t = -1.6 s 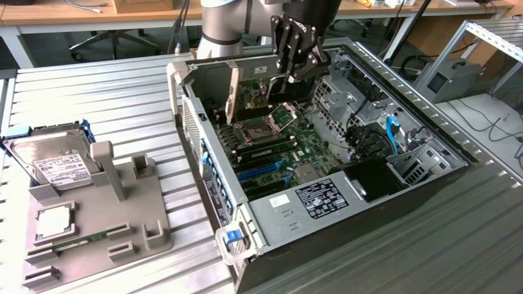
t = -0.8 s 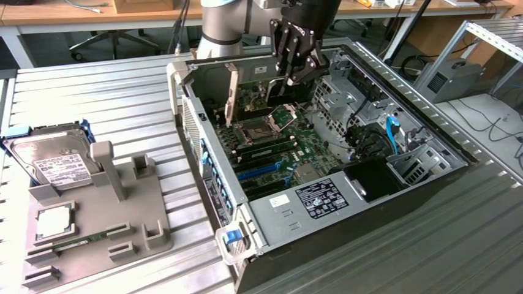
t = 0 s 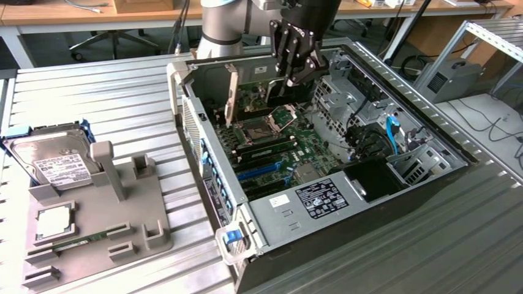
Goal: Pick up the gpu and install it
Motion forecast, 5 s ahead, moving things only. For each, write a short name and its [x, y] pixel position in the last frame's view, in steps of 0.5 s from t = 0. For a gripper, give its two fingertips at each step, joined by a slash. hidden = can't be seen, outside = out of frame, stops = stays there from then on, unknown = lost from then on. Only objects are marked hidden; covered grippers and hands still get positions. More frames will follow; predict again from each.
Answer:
graphics card: [268, 93] [269, 94] [269, 96] [270, 97] [271, 98] [271, 99] [272, 100] [273, 102] [276, 105] [277, 108] [279, 110]
gripper: [280, 85]/[285, 92] [280, 87]/[285, 93] [281, 88]/[286, 95] [282, 90]/[287, 97] [283, 91]/[288, 97] [283, 91]/[288, 97] [283, 91]/[288, 98] [286, 95]/[291, 101] [288, 98]/[293, 104] [290, 101]/[295, 108] [291, 102]/[296, 109]

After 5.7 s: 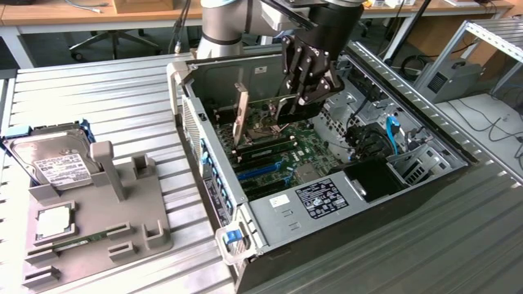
graphics card: [279, 111] [278, 114] [277, 116] [276, 118] [276, 119] [275, 121] [275, 122] [275, 123] [275, 124] stops
gripper: [291, 102]/[296, 110] [290, 105]/[295, 112] [289, 107]/[294, 114] [289, 109]/[294, 116] [288, 111]/[293, 118] [288, 112]/[293, 119] [288, 113]/[292, 120] [288, 113]/[292, 120] [287, 113]/[292, 120] [287, 116]/[292, 123] [286, 119]/[291, 126]

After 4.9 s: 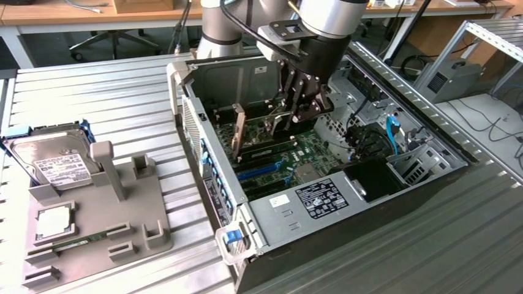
graphics card: [274, 127] [274, 129] [273, 130] [273, 132] [272, 134] [271, 136] stops
gripper: [286, 118]/[291, 125] [285, 121]/[290, 127] [285, 122]/[290, 129] [285, 123]/[289, 130] [284, 126]/[288, 132] [283, 128]/[288, 135] stops

